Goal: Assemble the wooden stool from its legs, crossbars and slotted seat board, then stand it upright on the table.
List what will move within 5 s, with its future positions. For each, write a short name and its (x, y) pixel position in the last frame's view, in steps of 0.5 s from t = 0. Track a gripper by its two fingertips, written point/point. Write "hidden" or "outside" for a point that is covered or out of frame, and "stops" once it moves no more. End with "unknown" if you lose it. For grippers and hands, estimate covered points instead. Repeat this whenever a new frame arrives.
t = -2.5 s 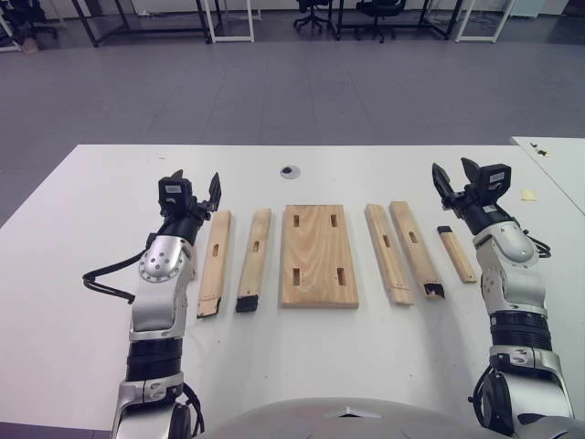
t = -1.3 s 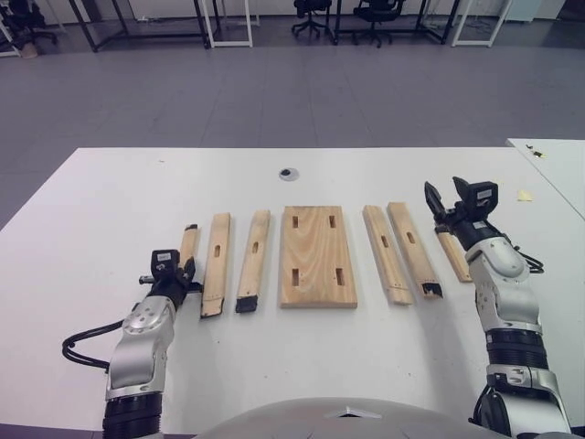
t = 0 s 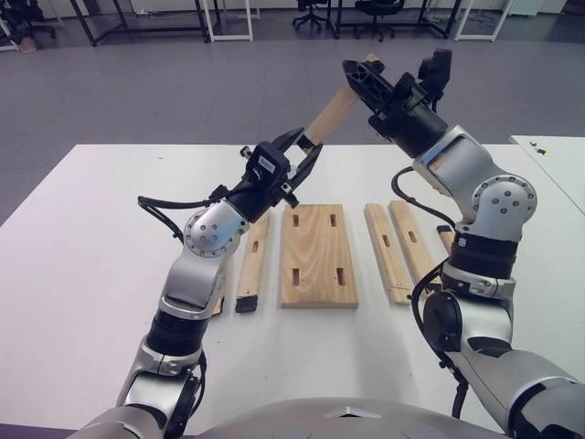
short wooden crossbar: (339, 105) (428, 166) (427, 206) (412, 220) (409, 220) (401, 225) stops
left gripper: (303, 128)/(322, 145) (239, 135)/(279, 154) (217, 145)/(255, 155) (220, 145)/(259, 158) (223, 149)/(261, 162) (228, 153)/(265, 167) (233, 155)/(269, 171) (234, 155)/(271, 170) (224, 150)/(261, 166) (218, 163)/(255, 176) (220, 164)/(258, 177)
right gripper: (344, 61)/(364, 61) (437, 137)/(452, 140) (435, 180)/(450, 184) (419, 195)/(432, 197) (413, 196)/(427, 198) (398, 203)/(409, 201) (395, 206)/(407, 205) (387, 219)/(409, 218) (368, 217)/(405, 213) (378, 243)/(411, 232) (376, 262)/(409, 248)

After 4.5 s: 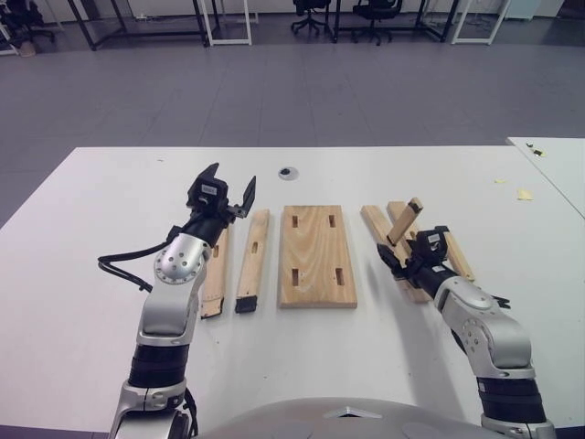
short wooden crossbar: (405, 221) (404, 222) (399, 197) (364, 166) (331, 162) (303, 175) (281, 190) (277, 214) (292, 230) (314, 239) (322, 241)
plain wooden leg: (395, 252) (392, 253) (386, 222) (344, 184) (304, 176) (272, 188) (246, 203) (241, 228) (249, 238) (262, 239) (270, 238)
left gripper: (218, 163)/(255, 176) (220, 164)/(258, 177) (221, 158)/(258, 168) (266, 139)/(287, 140) (273, 139)/(284, 136) (246, 155)/(255, 151) (223, 173)/(231, 169) (219, 197)/(227, 193) (227, 207)/(240, 203) (232, 196)/(257, 193) (199, 133)/(245, 131)
right gripper: (378, 243)/(411, 232) (376, 262)/(409, 248) (380, 237)/(406, 231) (347, 209)/(370, 197) (337, 204)/(362, 185) (349, 215)/(379, 189) (360, 223)/(394, 194) (367, 222)/(403, 200) (365, 219)/(402, 197) (361, 215)/(398, 192) (372, 218)/(407, 201)

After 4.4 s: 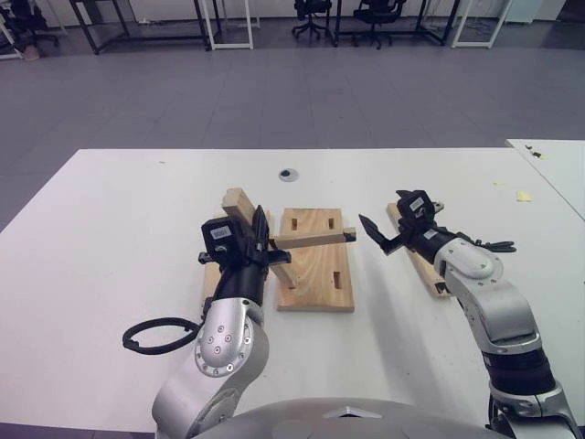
short wooden crossbar: (313, 239) (320, 241) (328, 243) (331, 243) (331, 243) (331, 243) (332, 243) (334, 246) stops
wooden leg with taped end: (254, 260) (254, 260) (254, 260) (253, 260) (252, 260) (253, 259) (275, 159) (321, 100) (344, 102) (377, 136) (422, 199)
plain wooden leg: (261, 239) (268, 238) (276, 238) (280, 238) (280, 238) (280, 238) (280, 238) (281, 241) stops
left gripper: (239, 209)/(260, 205) (206, 145)/(247, 144) (173, 82)/(234, 82) (177, 117)/(237, 119) (205, 218)/(250, 221) (227, 278)/(257, 281) (243, 185)/(266, 195) (276, 130)/(297, 149) (294, 133)/(315, 154) (269, 115)/(298, 138) (234, 96)/(275, 124)
right gripper: (359, 214)/(396, 190) (370, 217)/(405, 199) (380, 220)/(415, 209) (383, 221)/(418, 212) (383, 221)/(416, 213) (383, 219)/(416, 212) (368, 116)/(392, 114) (366, 39)/(385, 41) (373, 34)/(393, 36) (403, 83)/(421, 85) (441, 159)/(457, 163)

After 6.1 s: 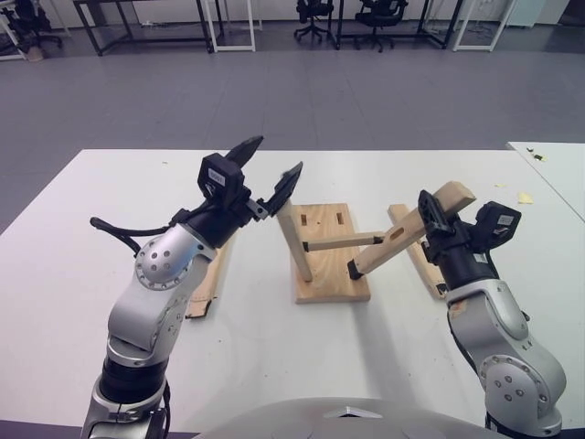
slotted wooden seat board: (328, 252) (330, 247) (332, 243) (332, 239) (330, 237) (327, 237) (325, 243) (333, 244) (342, 241) (337, 244) (338, 259)
short wooden crossbar: (345, 241) (347, 235) (350, 229) (349, 224) (343, 223) (338, 223) (334, 232) (338, 233) (348, 229) (345, 232) (324, 234)
wooden leg with taped end: (410, 230) (404, 226) (398, 221) (392, 216) (387, 211) (383, 210) (381, 226) (388, 228) (399, 221) (393, 226) (349, 217)
plain wooden leg: (292, 238) (297, 231) (302, 224) (302, 221) (297, 223) (291, 224) (286, 224) (290, 223) (300, 221) (300, 223) (299, 246)
left gripper: (263, 136)/(303, 162) (258, 129)/(299, 150) (253, 122)/(296, 137) (247, 117)/(291, 130) (238, 118)/(282, 131) (227, 125)/(272, 137) (213, 159)/(254, 163) (219, 176)/(258, 180) (233, 131)/(277, 139) (215, 46)/(269, 59) (207, 110)/(251, 129)
right gripper: (421, 190)/(440, 197) (403, 199)/(429, 197) (386, 207)/(418, 197) (373, 209)/(409, 196) (367, 201)/(403, 191) (377, 187)/(411, 181) (448, 145)/(475, 150) (465, 136)/(499, 141) (439, 121)/(486, 119) (457, 48)/(495, 47) (403, 121)/(434, 107)

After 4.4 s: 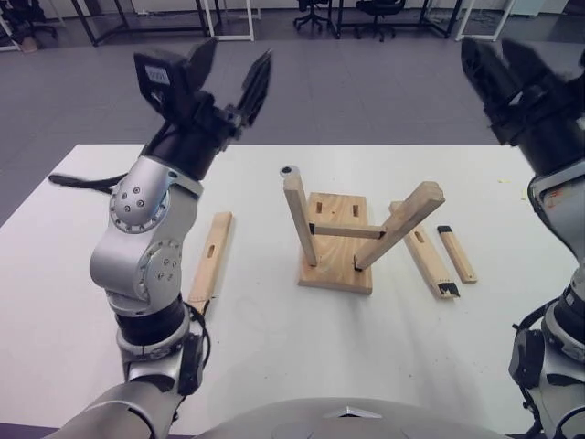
slotted wooden seat board: (336, 242) (338, 257) (340, 272) (341, 280) (341, 280) (345, 288) (310, 302) (320, 280) (325, 269) stops
short wooden crossbar: (348, 231) (327, 234) (306, 236) (294, 237) (295, 237) (309, 228) (326, 217) (322, 200) (320, 191) stops
short wooden crossbar: (456, 254) (456, 254) (456, 254) (456, 254) (456, 254) (456, 254) (456, 254) hidden hidden hidden (448, 77)
wooden leg with taped end: (399, 227) (355, 218) (311, 210) (287, 205) (290, 205) (325, 198) (371, 218) (363, 195) (358, 183) stops
plain wooden leg: (300, 219) (299, 243) (298, 266) (298, 280) (299, 279) (287, 248) (284, 202) (282, 191) (280, 186) stops
left gripper: (216, 37)/(271, 49) (208, 101)/(253, 120) (201, 165)/(235, 190) (228, 241)/(247, 275) (267, 282)/(276, 320) (282, 249)/(299, 282) (254, 201)/(270, 229) (264, 215)/(278, 243) (278, 188)/(295, 210) (297, 115)/(324, 124) (313, 50)/(344, 49)
right gripper: (464, 38)/(504, 39) (410, 111)/(442, 99) (355, 183)/(380, 158) (357, 232)/(376, 203) (377, 225)/(393, 200) (368, 252)/(370, 224) (370, 254)/(384, 227) (370, 223)/(392, 201) (389, 182)/(415, 165) (429, 129)/(455, 116) (435, 87)/(461, 74)

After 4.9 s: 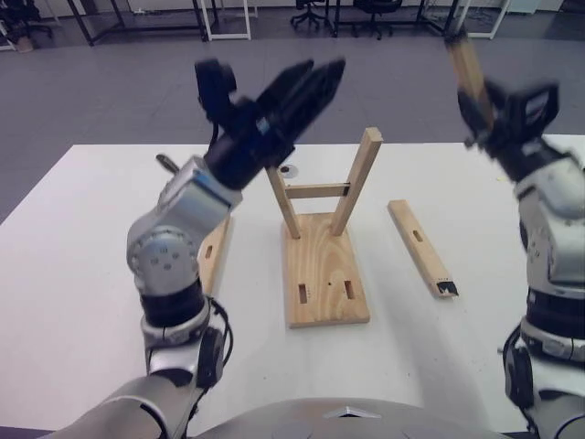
short wooden crossbar: (472, 80) (382, 69) (338, 67) (228, 161) (170, 232) (178, 237) (178, 244) (182, 246) (189, 248) (203, 194) (219, 125)
wooden leg with taped end: (208, 265) (208, 265) (208, 265) (208, 265) (208, 265) (204, 267) (193, 276) (195, 278) (197, 279) (220, 226) (249, 159)
left gripper: (312, 61)/(345, 60) (318, 18)/(344, 17) (311, 0)/(332, 0) (193, 120)/(211, 116) (138, 212)/(152, 206) (156, 216)/(169, 212) (163, 220)/(175, 217) (169, 224)/(184, 220) (175, 254)/(200, 253) (194, 221)/(222, 225) (217, 171)/(245, 181)
right gripper: (459, 90)/(485, 80) (370, 81)/(394, 59) (329, 85)/(354, 55) (407, 99)/(446, 75) (441, 145)/(483, 131) (425, 173)/(463, 161) (422, 174)/(459, 160) (417, 175)/(454, 160) (413, 176)/(449, 159) (387, 129)/(419, 117) (356, 71)/(383, 64)

